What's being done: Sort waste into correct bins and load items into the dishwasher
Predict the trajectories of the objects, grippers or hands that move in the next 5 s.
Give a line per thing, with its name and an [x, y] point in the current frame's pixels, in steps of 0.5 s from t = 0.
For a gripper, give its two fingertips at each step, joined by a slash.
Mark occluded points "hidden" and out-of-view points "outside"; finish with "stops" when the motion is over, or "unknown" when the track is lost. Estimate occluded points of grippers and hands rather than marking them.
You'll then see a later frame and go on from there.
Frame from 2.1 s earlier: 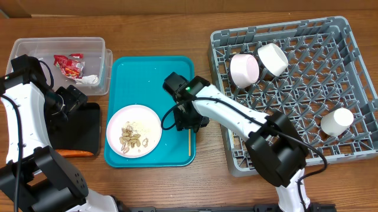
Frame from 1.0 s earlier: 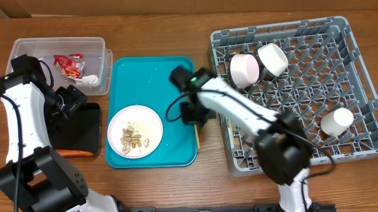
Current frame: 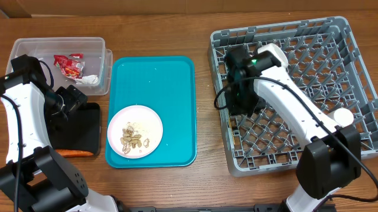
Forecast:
pale pink plate: [135, 131] [135, 131] [135, 131] [136, 131] [136, 131] [139, 128] [136, 123] [128, 116] [113, 111] [92, 111] [86, 109]
robot's left gripper: [64, 129]/[85, 105] [81, 122]/[104, 102] [157, 115]/[183, 106] [158, 125]/[182, 116] [159, 126]/[182, 118] [164, 123]/[169, 122] [159, 121]/[159, 121] [150, 116]/[150, 116] [140, 108]/[140, 108] [101, 100]/[101, 100] [87, 96]/[87, 96]
robot's right gripper: [234, 113]/[245, 111] [283, 81]/[314, 91] [288, 81]/[318, 92] [288, 81]/[318, 92] [288, 81]/[318, 93] [288, 82]/[318, 93] [288, 82]/[318, 93] stops

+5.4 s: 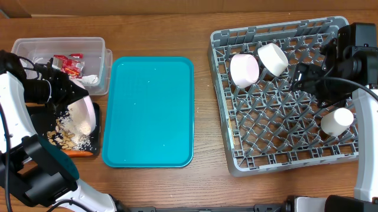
pale pink plate: [81, 108] [79, 111] [78, 111] [77, 109] [107, 99] [153, 105] [169, 109] [165, 109] [163, 110] [159, 110] [154, 117]
robot's left gripper: [88, 93]/[88, 93] [88, 95]/[89, 95] [80, 97]/[80, 97] [80, 96]/[80, 96] [101, 93]/[101, 93] [190, 104]/[191, 105] [139, 86]/[162, 81] [60, 103]/[84, 83] stops
robot's right gripper: [289, 85]/[318, 96] [290, 86]/[320, 97] [290, 86]/[320, 97] [290, 87]/[320, 98] [290, 86]/[320, 97] [290, 87]/[321, 99] [279, 83]/[309, 93] [182, 104]/[203, 99] [177, 118]/[193, 116] [174, 119]/[190, 117] [180, 117]/[181, 117]

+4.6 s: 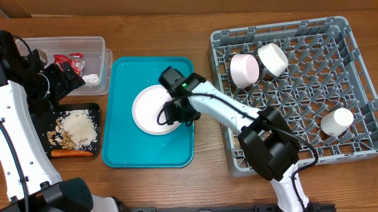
pale pink plate: [158, 110] [154, 119] [239, 51] [338, 39] [341, 51] [331, 55] [329, 56] [326, 57] [316, 58] [311, 59] [311, 59]
robot's left gripper: [60, 103]/[84, 83] [60, 103]/[84, 83] [60, 103]/[84, 83] [60, 102]/[84, 83] [60, 103]/[84, 83] [60, 103]/[84, 83] [60, 103]/[84, 83] [60, 103]/[84, 83] [60, 104]/[85, 84] [60, 104]/[84, 84] [99, 85]/[131, 79]
robot's right gripper: [170, 121]/[186, 119] [181, 116]/[181, 116] [269, 54]/[269, 54] outside [355, 77]/[355, 77] [313, 74]/[341, 82] [363, 68]/[363, 69] [369, 51]/[371, 53] [331, 55]/[335, 57] [329, 62]/[339, 69] [269, 63]/[293, 65]

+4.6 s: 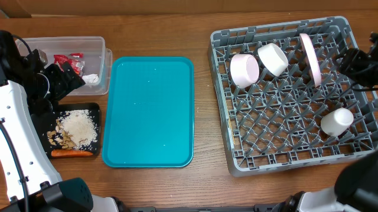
robot's left gripper: [60, 103]/[84, 83] [103, 88]/[136, 84] [101, 106]/[134, 102] [93, 139]/[128, 137] [94, 143]/[129, 141] [94, 143]/[129, 141] [94, 143]/[129, 141] [94, 143]/[129, 141] [94, 143]/[129, 141] [98, 120]/[131, 119] [96, 127]/[128, 123]
robot's right gripper: [334, 59]/[345, 67] [260, 68]/[288, 69] [260, 95]/[290, 97] [278, 119]/[313, 116] [277, 123]/[312, 121] [274, 119]/[305, 111] [278, 117]/[307, 120] stops

